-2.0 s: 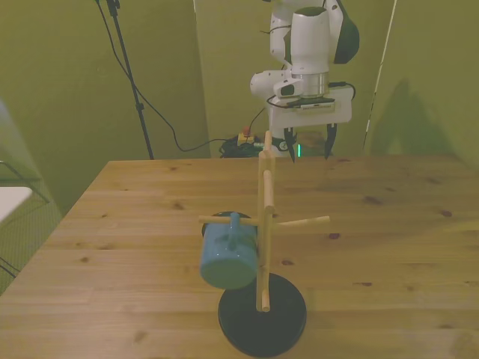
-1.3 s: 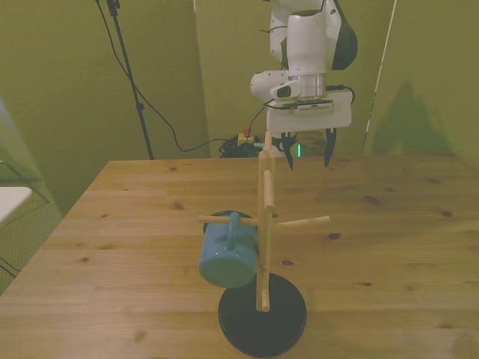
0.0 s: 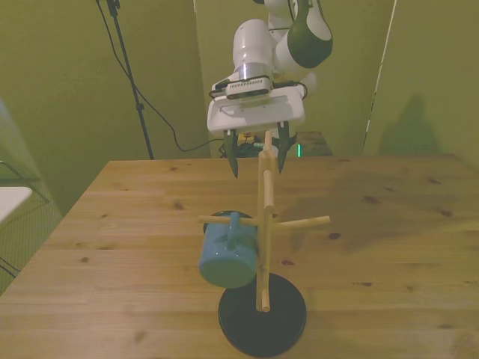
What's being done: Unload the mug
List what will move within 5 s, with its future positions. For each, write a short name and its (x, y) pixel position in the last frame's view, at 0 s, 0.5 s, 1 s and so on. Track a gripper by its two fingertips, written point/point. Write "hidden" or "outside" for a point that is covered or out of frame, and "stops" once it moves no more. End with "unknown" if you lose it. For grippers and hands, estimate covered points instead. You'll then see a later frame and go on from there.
gripper: (241, 176)/(281, 171) (206, 177)/(247, 173) (185, 193)/(223, 193) (177, 199)/(215, 198) (179, 207)/(218, 207) (182, 208)/(224, 205) (181, 230)/(227, 229) (185, 253)/(237, 253) (181, 256)/(234, 256) (191, 256)/(222, 256) (198, 255)/(209, 255)

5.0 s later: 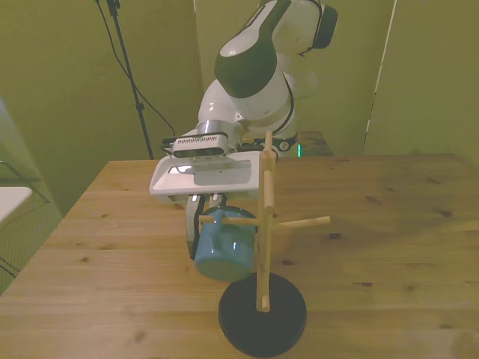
blue mug: (226, 244) (223, 241) (193, 234) (196, 207) (207, 185) (228, 177) (248, 170) (263, 174) (272, 183) (263, 185) (268, 181)
gripper: (198, 255)/(207, 255) (201, 256)/(201, 256) (173, 249)/(173, 249) (152, 231)/(152, 231) (195, 196)/(195, 196) (231, 195)/(231, 195) (243, 179)/(243, 179) (247, 183)/(247, 183) (259, 193)/(259, 193) (248, 193)/(248, 193) (253, 162)/(258, 162)

